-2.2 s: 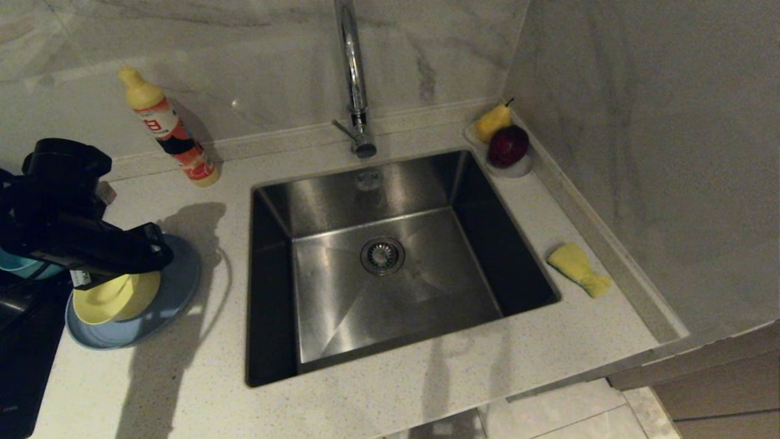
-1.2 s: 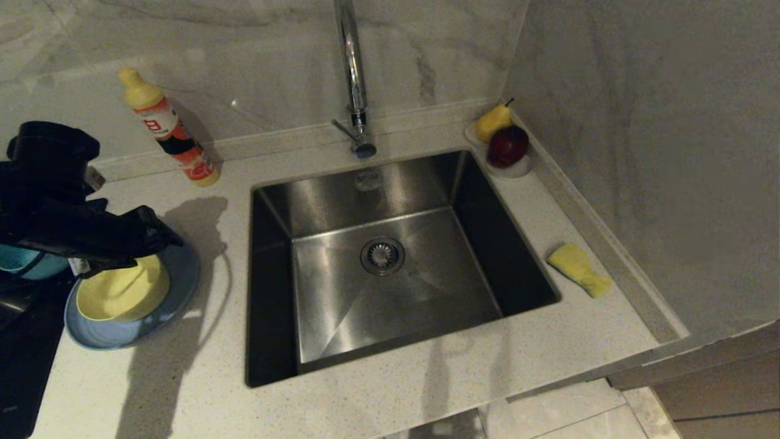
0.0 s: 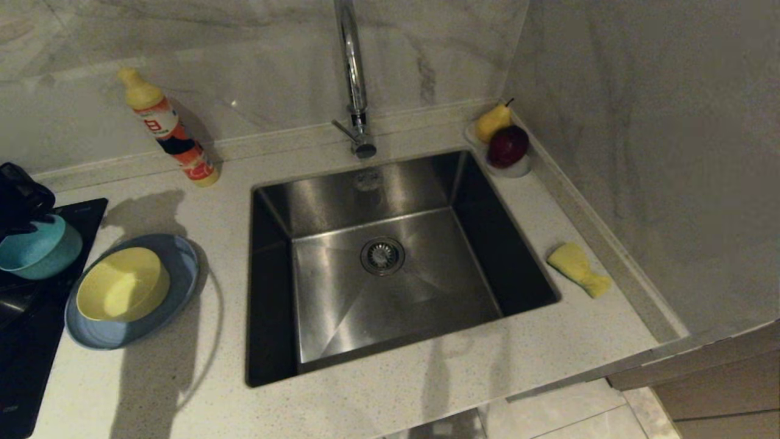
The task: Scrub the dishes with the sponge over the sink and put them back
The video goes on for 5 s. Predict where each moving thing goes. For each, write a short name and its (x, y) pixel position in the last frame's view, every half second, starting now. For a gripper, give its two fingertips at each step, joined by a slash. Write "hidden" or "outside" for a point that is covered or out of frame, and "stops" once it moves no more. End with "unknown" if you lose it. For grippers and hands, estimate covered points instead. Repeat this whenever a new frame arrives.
teal bowl: (38, 248) (38, 248) (38, 248) (38, 248) (38, 249) (38, 249) (38, 249) (38, 250) (30, 257) (19, 260) (47, 243)
robot's left gripper: (34, 228)/(46, 220) (13, 231)/(58, 200) (26, 233)/(80, 198) (38, 234)/(93, 200) (47, 242)/(102, 207) (54, 252)/(108, 217) (55, 254)/(110, 220) (46, 259)/(101, 225) (63, 248)/(81, 237) (56, 239)/(58, 238) (58, 196)/(61, 194)

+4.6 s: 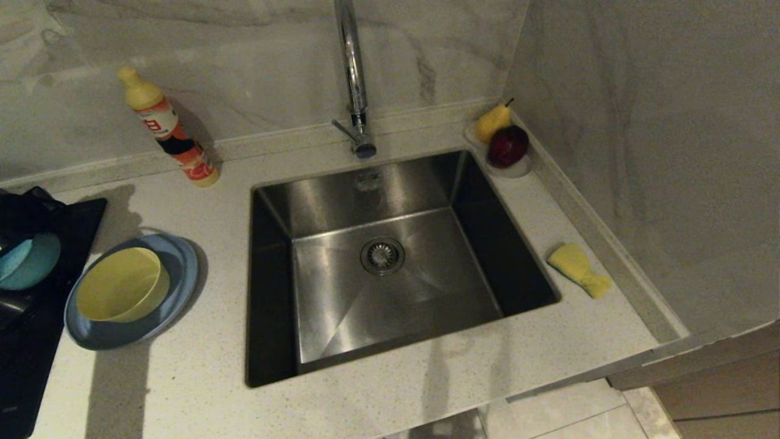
teal bowl: (17, 261) (55, 238) (89, 221) (102, 242) (109, 251) (108, 249) (95, 262) (92, 267) (94, 267) (97, 269) (110, 272)
robot's left gripper: (50, 234)/(52, 233) (74, 188)/(76, 186) (130, 193)/(132, 191) (141, 219)/(144, 217) (148, 228)/(150, 227) (148, 228)/(151, 227) (137, 233)/(140, 232) (131, 258)/(134, 257) (134, 249)/(136, 248) (137, 244)/(140, 243) (118, 245)/(156, 229)

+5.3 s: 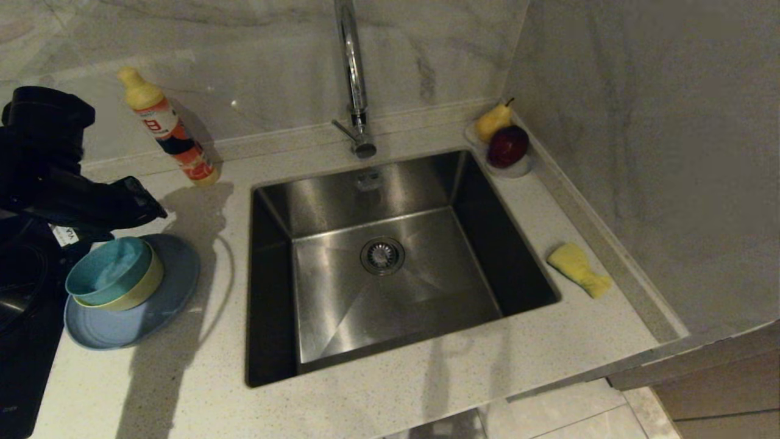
robot's left gripper: (110, 237)/(160, 214) (118, 213)/(151, 195) (103, 182)/(104, 181) (135, 164)/(136, 164) (147, 138)/(148, 137) (41, 161)/(42, 161) outside outside outside outside outside

